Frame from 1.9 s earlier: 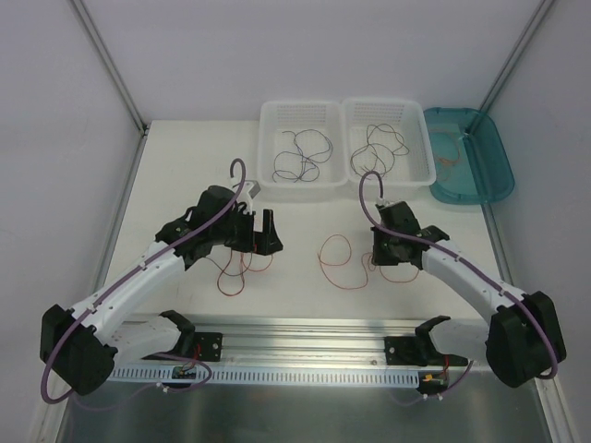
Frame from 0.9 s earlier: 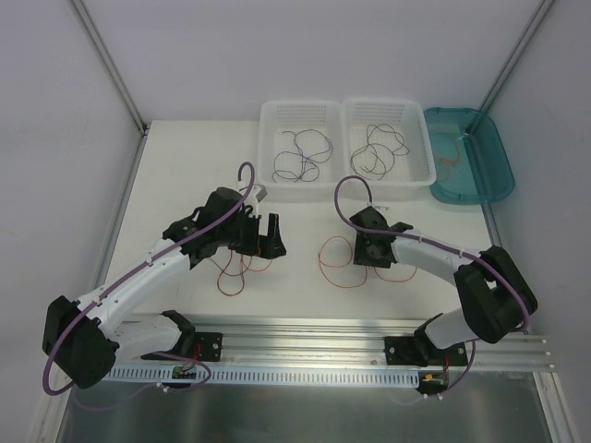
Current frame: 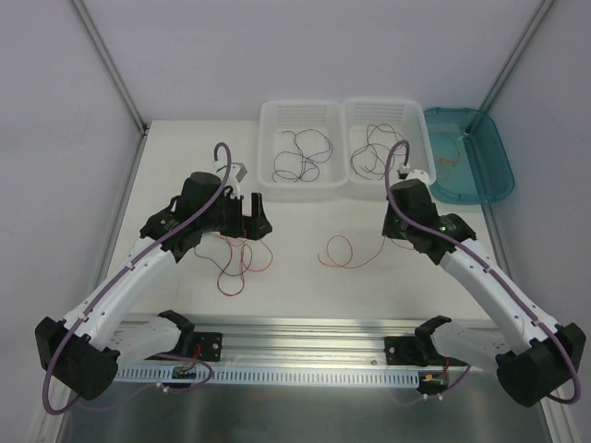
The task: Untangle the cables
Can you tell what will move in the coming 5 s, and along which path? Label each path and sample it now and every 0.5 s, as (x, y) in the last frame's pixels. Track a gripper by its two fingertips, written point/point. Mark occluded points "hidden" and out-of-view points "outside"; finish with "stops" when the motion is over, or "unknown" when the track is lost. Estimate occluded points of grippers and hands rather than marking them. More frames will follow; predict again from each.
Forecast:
thin red cable: (371, 247) (419, 216) (470, 176) (462, 173) (455, 180) (450, 183) stops
robot's left gripper: (242, 222)/(272, 228) (213, 220)/(246, 226) (211, 227)/(243, 235) stops
robot's right gripper: (388, 224)/(388, 224) (451, 168)/(451, 168) (519, 114)/(519, 114) (504, 107)/(504, 107) (462, 153)/(466, 156) (453, 146)/(474, 159) (448, 172)/(466, 189) (441, 208)/(447, 218) (435, 209)/(440, 216) (437, 211)/(442, 217) (432, 214)/(435, 219)

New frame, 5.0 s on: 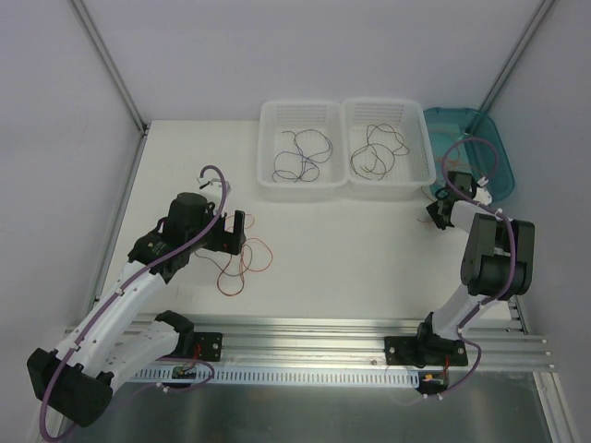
thin red cable: (447, 184) (447, 184) (461, 167) (468, 170) (468, 174) stops
thin red cable: (243, 256) (243, 256) (243, 256) (243, 256) (243, 256) (243, 256) (244, 257) (254, 266) (263, 271) (261, 274) (268, 268)
short dark cable: (228, 259) (228, 259) (228, 259) (228, 259) (228, 259) (228, 259) (230, 261) (243, 272) (253, 278) stops
robot's left gripper: (212, 228)/(244, 237) (212, 228)/(244, 237) (212, 228)/(244, 238) (213, 230)/(245, 239) (214, 231)/(246, 240) (217, 236)/(247, 244) (236, 253)/(248, 255) (272, 267)/(273, 267) (266, 272)/(267, 272) stops
robot's right gripper: (432, 213)/(435, 218) (433, 219)/(433, 219) (462, 163)/(462, 163) (481, 135)/(483, 137) (457, 141)/(476, 158) (389, 183)/(416, 194) (366, 224)/(392, 226) (335, 247)/(359, 243) (304, 265)/(324, 259) (279, 272)/(293, 267) (281, 270)/(281, 270)

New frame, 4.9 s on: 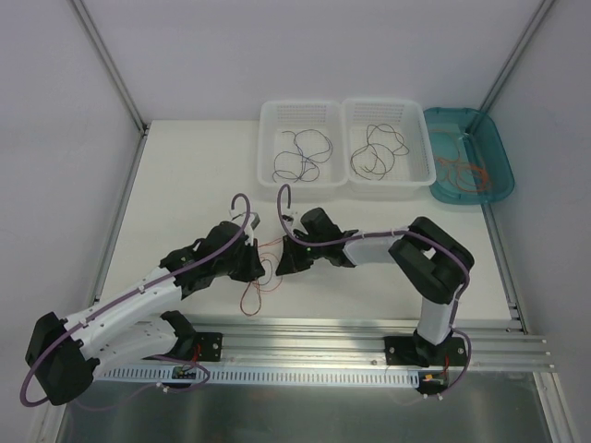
thin red cable: (262, 272) (295, 249) (326, 240) (342, 245) (347, 251) (344, 256) (341, 258) (339, 261) (336, 263) stops
short dark cable: (251, 279) (251, 277) (248, 275) (254, 277) (274, 273) (279, 274) (280, 275) (280, 276) (281, 276) (285, 276) (277, 268)
robot's left gripper: (263, 271)/(264, 271) (256, 265)/(257, 265) (250, 261)/(251, 261) (247, 267)/(257, 267) (245, 243)/(273, 247) (260, 246)/(285, 247) (280, 265)/(299, 269) (289, 265)/(308, 270) (274, 273)/(287, 273) (283, 278)/(285, 278) (269, 260)/(269, 260)
robot's right gripper: (277, 272)/(277, 272) (342, 227)/(342, 227) (425, 219)/(425, 219) (446, 218)/(446, 218) (436, 223)/(436, 223) (430, 229)/(430, 229) (419, 232)/(419, 232) (413, 236)/(413, 236) (407, 238)/(407, 238) (404, 241)/(404, 241) (418, 242)/(418, 242)

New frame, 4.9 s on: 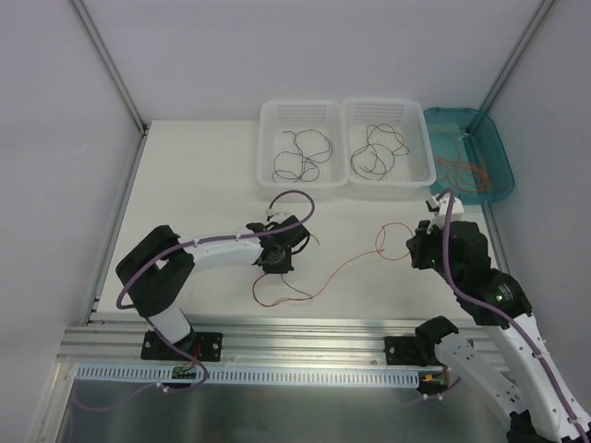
thin red cable: (334, 267) (333, 247) (313, 250) (293, 254) (280, 256) (281, 255) (281, 254) (292, 252) (339, 260) (373, 254) (374, 254)
short dark cable: (285, 274) (240, 241) (239, 241) (238, 240) (237, 240) (237, 240) (237, 240) (246, 240) (273, 254) (280, 253) (301, 251)
robot's left gripper: (280, 270)/(281, 270) (231, 232)/(232, 231) (232, 224)/(233, 224) (236, 225)/(237, 225) (236, 225)/(237, 225) (236, 225)/(237, 225) (236, 224)/(237, 224) (234, 225)/(235, 224) (224, 234)/(224, 233) (218, 253)/(219, 253) (220, 257)/(245, 242)
robot's right gripper: (409, 241)/(409, 241) (435, 246)/(436, 246) (357, 251)/(375, 246) (295, 250)/(317, 247) (275, 249)/(293, 256) (289, 241)/(311, 249) (278, 255)/(298, 265) (290, 253)/(290, 253) (351, 220)/(351, 220) (393, 202)/(393, 202) (379, 202)/(379, 202)

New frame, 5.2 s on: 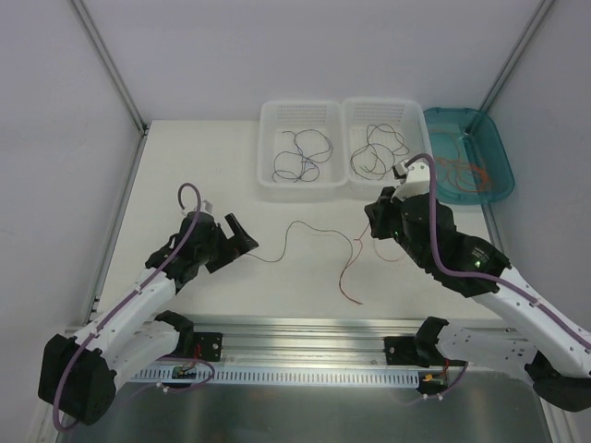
thin red cable: (371, 256) (355, 253) (368, 259) (365, 254) (413, 265) (415, 259) (373, 270) (374, 279) (372, 280) (372, 279) (371, 271)
short dark cable: (311, 251) (305, 258) (305, 259) (284, 257) (235, 258) (220, 256) (235, 251) stops
robot's left gripper: (232, 258)/(257, 243) (293, 246)/(319, 237) (332, 255)/(354, 250) (312, 251)/(312, 251) (223, 237)/(224, 236) (216, 228)/(217, 227) (245, 245)/(249, 243) (246, 254)/(258, 249) (246, 252)/(260, 247) (244, 250)/(261, 247) (243, 237)/(260, 236)
robot's right gripper: (368, 206)/(368, 206) (364, 210)/(364, 210) (365, 211)/(365, 211) (393, 213)/(393, 213) (433, 216)/(433, 216) (419, 215)/(419, 215) (380, 256)/(380, 256) (369, 282)/(376, 282) (364, 284)/(376, 282) (362, 286)/(368, 284) (363, 283)/(363, 283)

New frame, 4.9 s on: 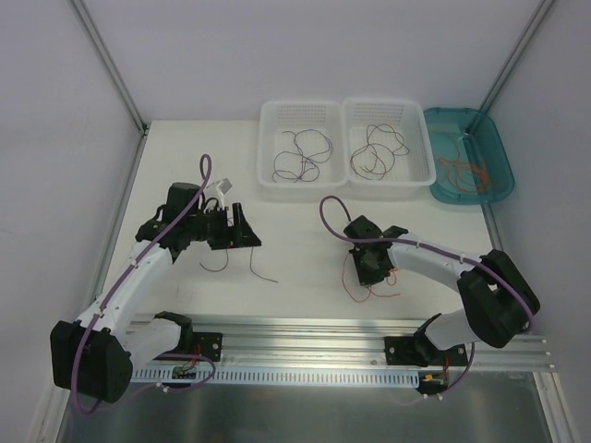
thin red cable: (372, 279) (378, 234) (432, 182) (474, 134) (476, 153) (475, 166) (475, 172) stops
robot's left gripper: (244, 243)/(260, 241) (237, 231)/(256, 231) (232, 235)/(251, 235) (231, 237)/(251, 237) (231, 240)/(251, 239) (231, 241)/(251, 240) (230, 238)/(250, 238) (220, 233)/(242, 232) (197, 228)/(219, 222) stops
robot's right gripper: (365, 284)/(365, 284) (382, 231)/(382, 231) (447, 146)/(447, 146) (514, 80)/(514, 80) (492, 113)/(492, 113) (459, 157)/(476, 168) (470, 134)/(493, 151) (389, 159)/(418, 167) (278, 232)/(301, 221) (253, 272)/(267, 261) (260, 275)/(262, 273)

